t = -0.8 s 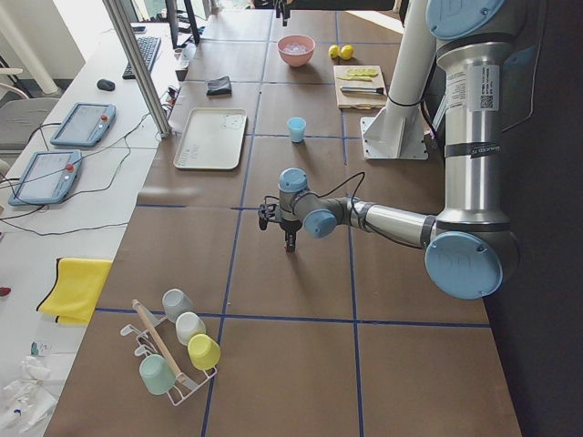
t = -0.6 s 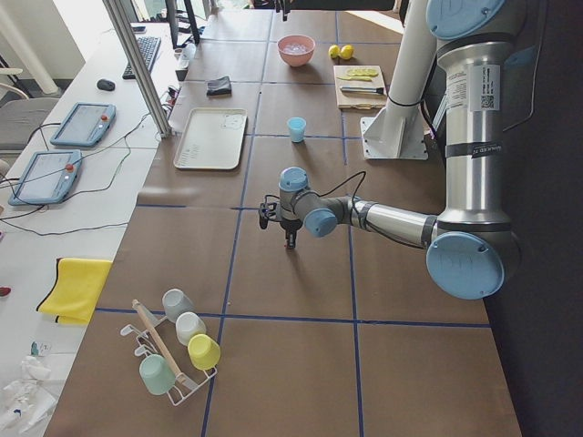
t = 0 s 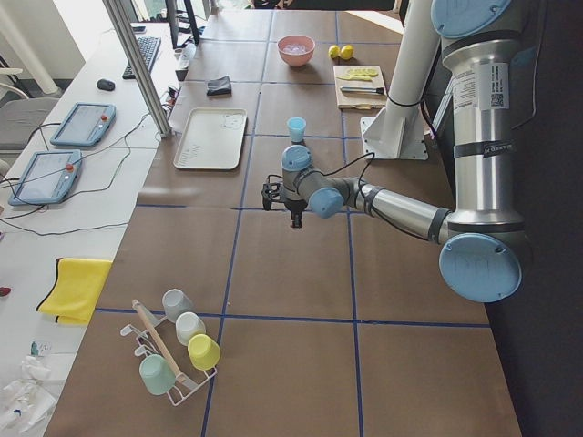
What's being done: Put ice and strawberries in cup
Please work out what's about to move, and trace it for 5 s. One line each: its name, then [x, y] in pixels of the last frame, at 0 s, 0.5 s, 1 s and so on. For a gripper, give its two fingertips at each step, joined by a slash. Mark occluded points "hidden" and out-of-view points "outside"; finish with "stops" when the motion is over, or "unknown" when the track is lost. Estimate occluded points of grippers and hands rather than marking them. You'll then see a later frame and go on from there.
small red strawberry: [295, 226] [292, 183] [290, 148] [290, 131] hidden hidden hidden hidden hidden hidden hidden
robot's left gripper: [297, 227]/[297, 221] [290, 183]/[290, 177] [292, 144]/[290, 138] [292, 128]/[290, 123] [293, 120]/[291, 116] [297, 121]/[295, 116] [299, 122]/[295, 113] [291, 131]/[287, 114] [278, 154]/[279, 138] [264, 188]/[273, 173] [261, 219]/[269, 201]

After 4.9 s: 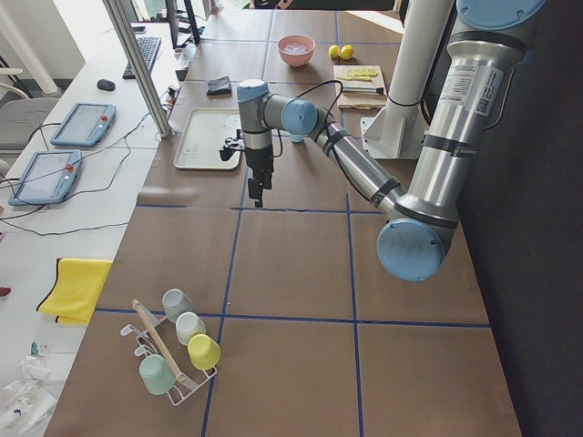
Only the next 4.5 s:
robot's left gripper: [260, 206]/[269, 190] [264, 256]/[270, 233] [261, 311]/[265, 280] [264, 325]/[266, 293] [255, 329]/[257, 295] [247, 329]/[251, 295] [245, 327]/[249, 293] [249, 322]/[252, 288] stops

